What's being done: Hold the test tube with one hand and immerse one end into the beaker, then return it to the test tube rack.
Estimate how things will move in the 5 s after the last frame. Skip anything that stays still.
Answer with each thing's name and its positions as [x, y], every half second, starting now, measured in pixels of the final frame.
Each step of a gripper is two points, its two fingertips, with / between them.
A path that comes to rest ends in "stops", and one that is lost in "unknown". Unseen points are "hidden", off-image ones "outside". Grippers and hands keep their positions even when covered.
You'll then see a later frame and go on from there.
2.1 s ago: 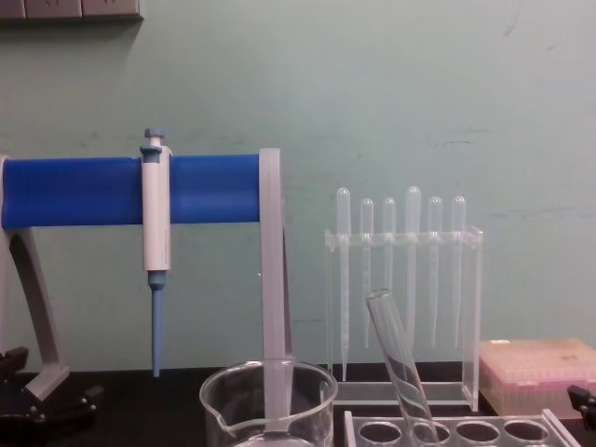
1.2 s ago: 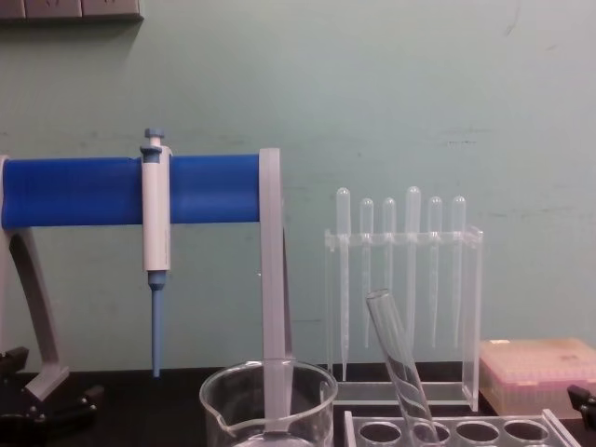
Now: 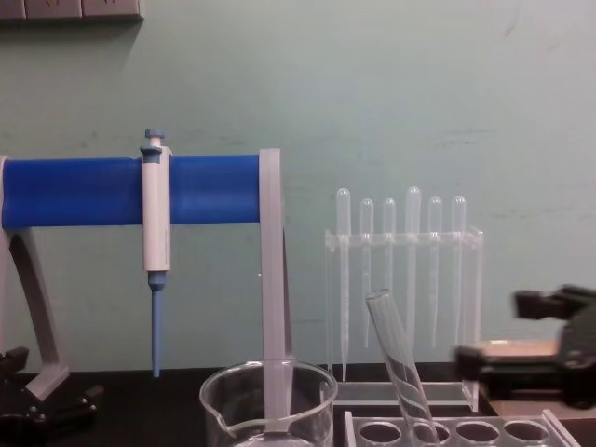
glass test tube: [410, 391] [410, 391] [410, 391] [420, 371] [437, 336] [444, 304] [447, 291] stops
robot's right gripper: [466, 365]/[520, 306] [372, 393]/[424, 327] [357, 391]/[405, 337] [362, 371]/[385, 346] [393, 299]/[408, 288] [414, 227]/[430, 221] stops

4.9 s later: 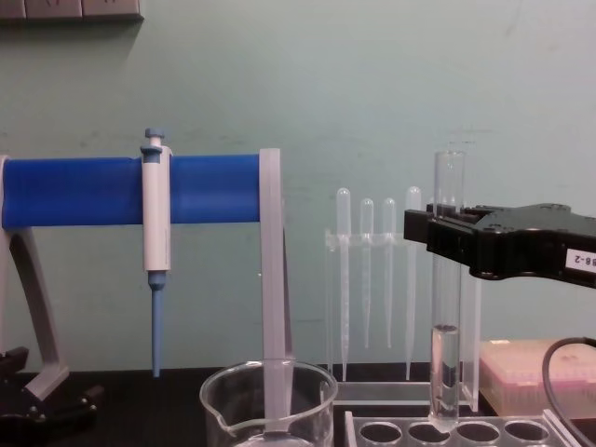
glass test tube: [447, 291] [447, 291] [447, 291] [447, 291] [435, 291] [377, 294] [319, 296] [272, 308] [270, 356] [269, 366] [269, 365]
robot's right gripper: [414, 227]/[430, 221] [415, 227]/[431, 221] [414, 227]/[430, 221] [414, 227]/[430, 221] [414, 227]/[430, 221] [406, 215]/[423, 209] [279, 159]/[297, 154] [240, 261]/[257, 253] [237, 319]/[254, 309] stops

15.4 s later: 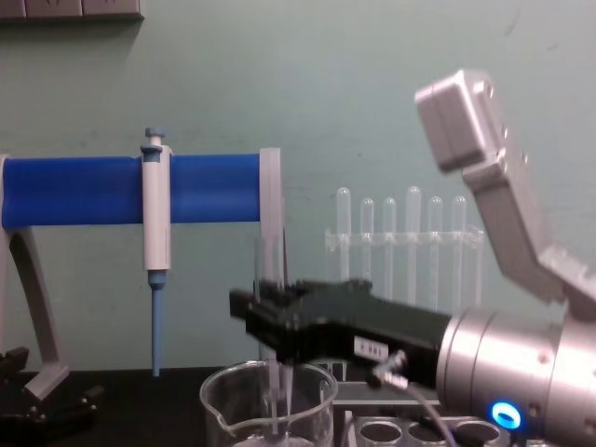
glass test tube: [272, 354] [329, 328] [387, 301] [432, 288] [427, 329] [422, 364] [414, 386] stops
robot's right gripper: [240, 303]/[257, 294] [252, 138]/[270, 134] [361, 138]/[378, 132] [400, 233]/[416, 225] [393, 274]/[409, 266] [387, 320]/[403, 311] [377, 352]/[392, 340] [409, 373]/[452, 338] [570, 331]/outside outside outside

